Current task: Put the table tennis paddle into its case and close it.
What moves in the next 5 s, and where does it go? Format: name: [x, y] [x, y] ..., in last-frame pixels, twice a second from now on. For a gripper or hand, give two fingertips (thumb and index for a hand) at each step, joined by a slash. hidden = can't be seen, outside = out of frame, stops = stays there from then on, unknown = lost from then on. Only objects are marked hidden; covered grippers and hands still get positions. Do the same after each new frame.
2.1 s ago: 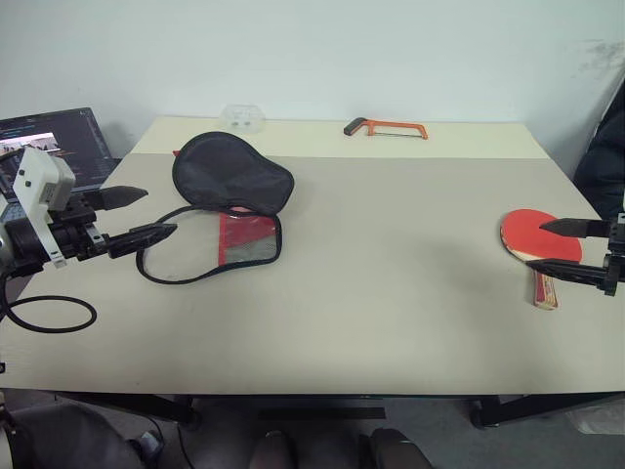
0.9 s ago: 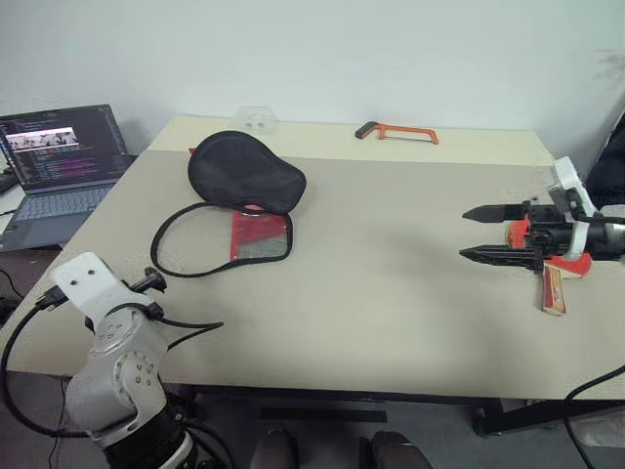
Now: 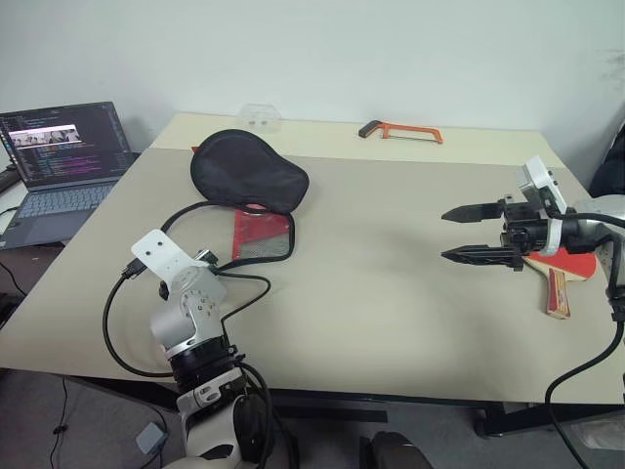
red and black paddle case: [238, 202] [268, 199] [295, 213] [330, 217] [359, 219] [365, 217] [370, 215] [372, 214] [367, 214] [362, 214] [359, 214]
red table tennis paddle: [555, 258] [562, 263] [561, 263] [563, 264] [565, 265] [565, 264] [565, 263] [564, 262] [562, 261] stops
blue and white plush keychain: hidden hidden [280, 176] [291, 177] [309, 170] stops
left gripper: [184, 278]/[199, 269] [199, 262]/[204, 260] [213, 232]/[218, 232] [248, 213]/[253, 215] [287, 200]/[292, 203] [298, 201]/[303, 204] [308, 201]/[313, 205] [311, 194]/[325, 203] [303, 187]/[322, 198] [296, 180]/[320, 193] [287, 177]/[312, 195]
right gripper: [440, 217]/[440, 254] [437, 217]/[437, 254] [435, 216]/[435, 253] [437, 214]/[436, 251] [440, 214]/[436, 250] [440, 211]/[435, 247] [440, 208]/[434, 243] [442, 205]/[433, 240] [450, 202]/[434, 231] [459, 199]/[436, 223] [497, 207]/[465, 220]

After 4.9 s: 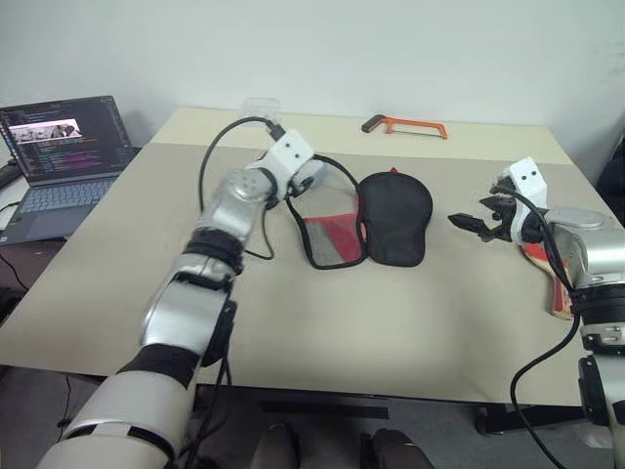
red and black paddle case: [359, 214] [359, 214] [355, 214] [354, 215] [350, 214] [340, 213] [345, 213] stops
red table tennis paddle: [559, 258] [559, 258] [555, 256] [553, 256] [521, 229] [452, 164] [397, 190] [382, 204] [382, 207] stops
blue and white plush keychain: [311, 174] [311, 174] [308, 175] [306, 176] [301, 175] [290, 174] [296, 173] stops
left gripper: [287, 169]/[314, 184] [287, 210]/[302, 240] [292, 223]/[307, 253] [293, 221]/[308, 252] [289, 216]/[304, 247] [278, 210]/[296, 238] [276, 219]/[294, 247] [273, 223]/[293, 251] [273, 221]/[292, 249] [252, 212]/[273, 235] [260, 214]/[272, 226]
right gripper: [478, 200]/[447, 217] [570, 234]/[537, 231] [574, 281]/[539, 278] [564, 283]/[543, 282] [529, 259]/[514, 259] [460, 198]/[445, 197] [410, 223]/[396, 222] [394, 237]/[381, 237] [399, 236]/[377, 235] [432, 200]/[397, 198] [455, 213]/[438, 233]

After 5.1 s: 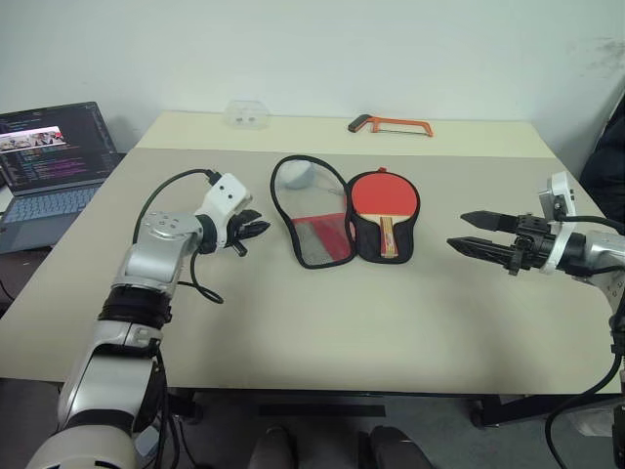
red and black paddle case: [346, 213] [357, 212] [383, 208] [381, 213] [388, 214] [382, 214] [376, 213] [372, 219] [366, 246] [359, 284] [355, 317]
red table tennis paddle: [385, 208] [391, 208] [392, 209] [383, 208] [389, 209] [383, 209] [377, 208] [374, 213] [367, 240] [359, 277] [355, 308]
blue and white plush keychain: [296, 174] [304, 173] [304, 172] [295, 172] [303, 172] [297, 172] [293, 172] [292, 175] [297, 184] [303, 205] [300, 222]
left gripper: [262, 215]/[271, 224] [283, 222]/[288, 225] [351, 181]/[356, 184] [341, 161]/[350, 171] [270, 213]/[290, 245] [257, 251]/[278, 286] [258, 248]/[281, 283] [260, 247]/[282, 283] [255, 250]/[276, 286] stops
right gripper: [460, 216]/[446, 240] [458, 212]/[442, 242] [459, 204]/[439, 232] [460, 206]/[440, 216] [434, 240]/[425, 230] [413, 252]/[402, 235] [383, 248]/[377, 236] [380, 253]/[377, 248] [375, 289]/[372, 285] [372, 338]/[369, 334] [369, 377]/[366, 373]

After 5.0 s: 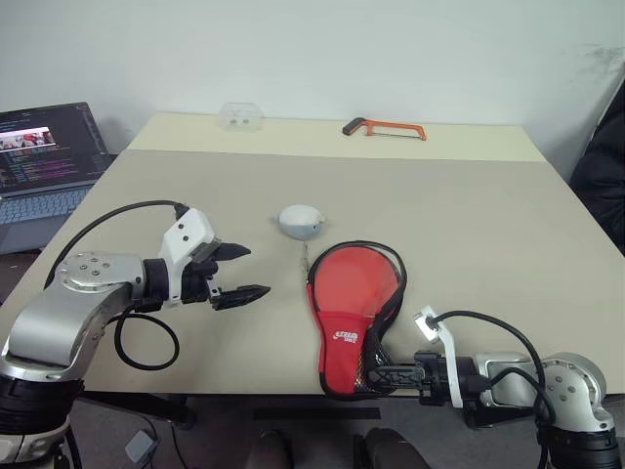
red and black paddle case: [355, 317] [355, 318] [363, 320] [368, 321] [365, 320] [366, 320] [368, 320] [365, 320] [366, 320] [365, 320] [360, 320]
red table tennis paddle: [355, 308] [355, 309] [363, 311] [368, 312] [365, 311] [366, 311] [368, 312] [365, 311] [366, 311] [365, 312] [360, 311]
blue and white plush keychain: [300, 222] [300, 222] [311, 220] [317, 219] [312, 220] [316, 220] [325, 213] [348, 203] [386, 197] [392, 207] [395, 224]
white handheld controller: hidden hidden hidden hidden hidden hidden [26, 155] [98, 158] [158, 191] [96, 202] [8, 199]
left gripper: [252, 251]/[271, 288] [251, 248]/[271, 284] [268, 213]/[290, 245] [290, 190]/[311, 216] [305, 211]/[323, 235] [312, 216]/[327, 233] [320, 209]/[332, 222] [343, 197]/[354, 211] [382, 191]/[390, 207] [389, 193]/[400, 219] [388, 188]/[402, 227]
right gripper: [369, 377]/[366, 373] [366, 374]/[364, 369] [367, 320]/[352, 326] [356, 260]/[330, 282] [346, 263]/[322, 280] [346, 262]/[321, 279] [345, 265]/[321, 282] [342, 282]/[322, 301] [341, 294]/[324, 314] [340, 293]/[322, 316] [337, 290]/[317, 318]
human hand: outside outside outside outside outside outside outside [109, 178]/[121, 129] [159, 218]/[195, 162] [91, 229]/[165, 176] [0, 227]/[93, 184]

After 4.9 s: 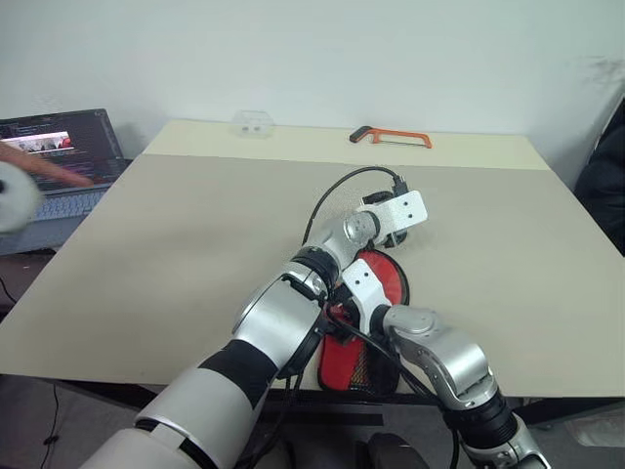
red and black paddle case: [360, 320] [356, 318] [361, 321] [361, 321] [362, 321] [366, 321] [368, 322] [375, 322] [374, 325] [372, 329] [369, 329]
red table tennis paddle: [360, 312] [356, 310] [362, 313] [362, 313] [363, 313] [367, 313] [369, 313] [376, 314] [375, 316] [373, 320] [371, 320]
blue and white plush keychain: [394, 221] [400, 235] [407, 236] [407, 236] [403, 236] [394, 234] [406, 234] [462, 228] [469, 316] [457, 417] [452, 402]
left gripper: [393, 195]/[406, 234] [372, 157]/[387, 197] [319, 178]/[333, 220] [343, 259]/[369, 287] [351, 264]/[380, 283] [358, 260]/[388, 277] [362, 259]/[392, 275] [368, 258]/[397, 275] stops
right gripper: [337, 291]/[318, 318] [337, 287]/[312, 320] [399, 238]/[381, 272] [451, 208]/[415, 212] [429, 219]/[401, 218] [404, 227]/[385, 227] [413, 233]/[396, 238] [471, 224]/[454, 229] [478, 303]/[472, 320] [469, 393]/[474, 424] [464, 377]/[468, 407]

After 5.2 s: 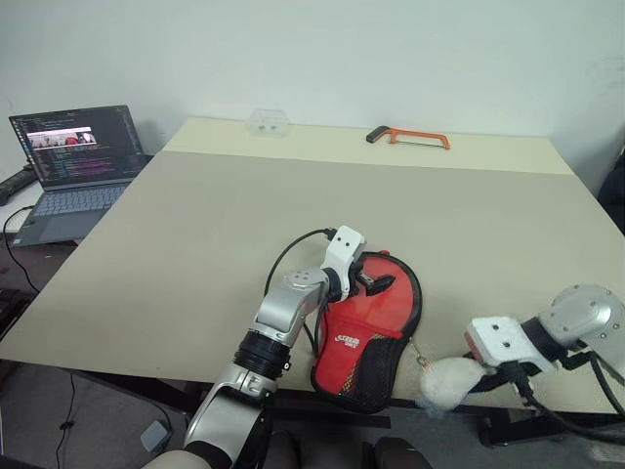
red and black paddle case: [368, 328] [367, 327] [366, 326] [367, 325] [364, 323] [362, 317] [362, 304] stops
red table tennis paddle: [370, 320] [368, 318] [367, 317] [368, 316] [364, 314] [361, 309] [361, 296] stops
blue and white plush keychain: [451, 384] [451, 334] [451, 305] [453, 302] [448, 306] [443, 301] [441, 293] [448, 296] [447, 296] [445, 297] [444, 300]
left gripper: [367, 261]/[395, 278] [340, 244]/[361, 273] [309, 237]/[325, 277] [289, 250]/[304, 290] [288, 251]/[304, 291] [286, 249]/[304, 289] [287, 250]/[304, 289] [334, 227]/[349, 266] [371, 245]/[384, 282] [391, 263]/[402, 298] [391, 264]/[402, 299]
right gripper: [462, 360]/[465, 389] [476, 301]/[483, 341] [465, 260]/[462, 295] [420, 250]/[397, 258] [411, 261]/[399, 267] [398, 259]/[394, 263] [389, 250]/[389, 255] [400, 218]/[383, 237] [436, 236]/[416, 256] [455, 268]/[435, 285] [444, 285]/[426, 302]

